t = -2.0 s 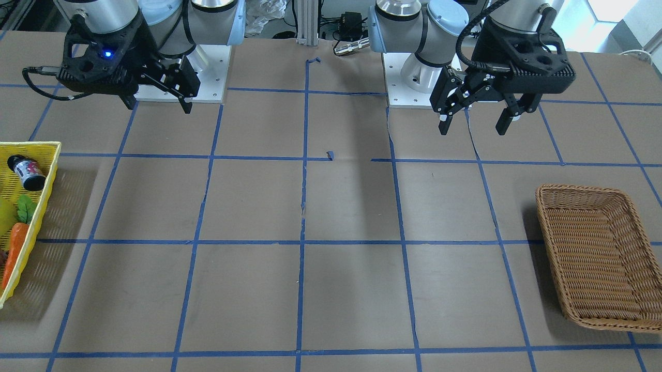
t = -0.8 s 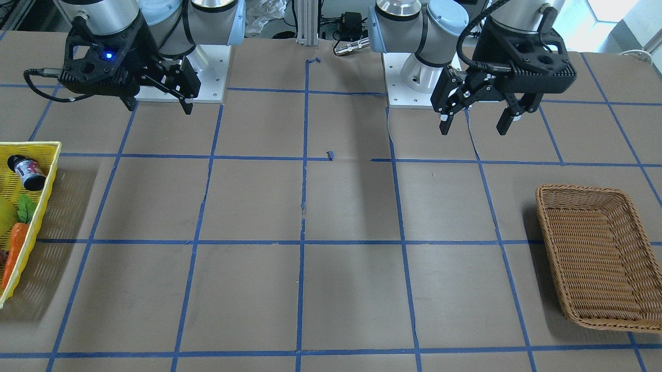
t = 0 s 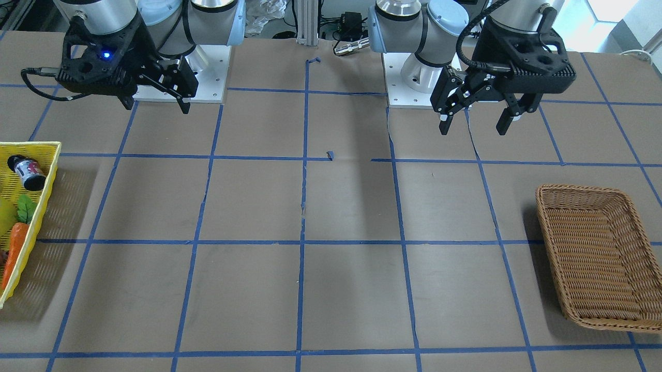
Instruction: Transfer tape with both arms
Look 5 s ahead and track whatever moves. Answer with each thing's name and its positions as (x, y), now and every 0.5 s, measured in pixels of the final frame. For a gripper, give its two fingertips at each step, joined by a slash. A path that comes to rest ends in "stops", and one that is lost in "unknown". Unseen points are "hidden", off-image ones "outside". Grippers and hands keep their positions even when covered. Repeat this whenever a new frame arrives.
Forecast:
robot's right gripper: (185, 111)/(133, 107) (185, 111)/(133, 106) (184, 111)/(132, 107) (183, 111)/(131, 107) (160, 117)/(105, 114) (42, 143)/outside outside outside outside outside outside

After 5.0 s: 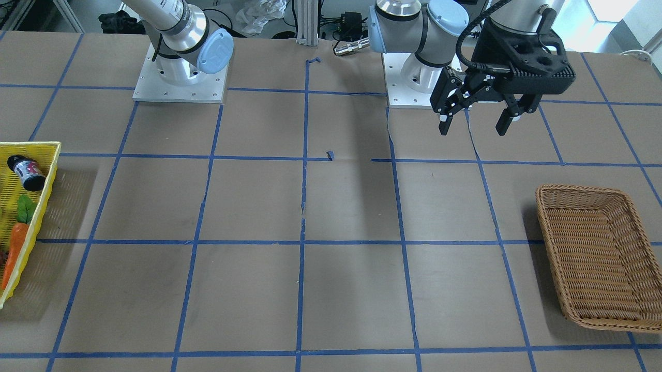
yellow tape roll: hidden hidden (70, 209) (181, 239) (283, 266) (295, 256) (300, 252) stops
robot's left gripper: (496, 134)/(444, 133) (496, 134)/(444, 133) (496, 134)/(444, 133) (496, 134)/(444, 133) (498, 137)/(446, 137) (493, 137)/(442, 137) (493, 137)/(443, 137) (478, 166)/(429, 167) (405, 216)/(360, 217) (346, 246)/(305, 248) (334, 250)/(302, 252)
robot's right gripper: outside outside (96, 223)/(88, 217) (235, 256)/(228, 250) (302, 270)/(296, 264) (318, 264)/(312, 259) (323, 259)/(299, 241) (240, 217)/(195, 199) (160, 126)/(103, 123) (163, 123)/(109, 121) (165, 128)/(112, 126)

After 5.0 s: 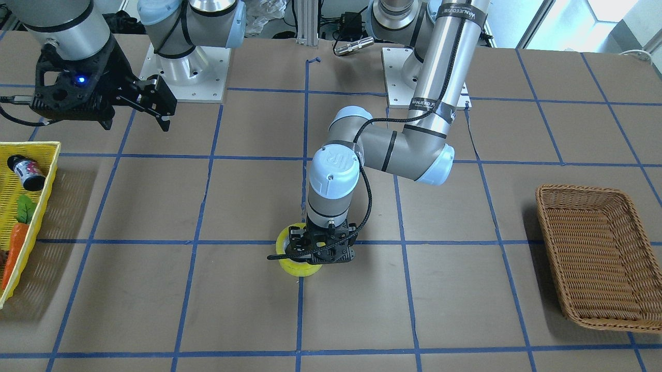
yellow tape roll: (301, 249) (300, 247) (372, 245) (494, 240) (559, 243) (588, 251) (593, 254) (589, 256) stops
robot's left gripper: (333, 250)/(302, 252) (322, 248)/(313, 248) (382, 244)/(372, 245) (521, 246)/(510, 246) (616, 240)/(606, 238) (619, 259)/(610, 257) (613, 265)/(604, 263) (616, 257)/(582, 248) (535, 238)/(498, 233) (498, 184)/(453, 184) (494, 144)/(441, 143)
robot's right gripper: (165, 128)/(112, 126) (171, 129)/(119, 128) (173, 128)/(122, 126) (175, 127)/(123, 126) stops

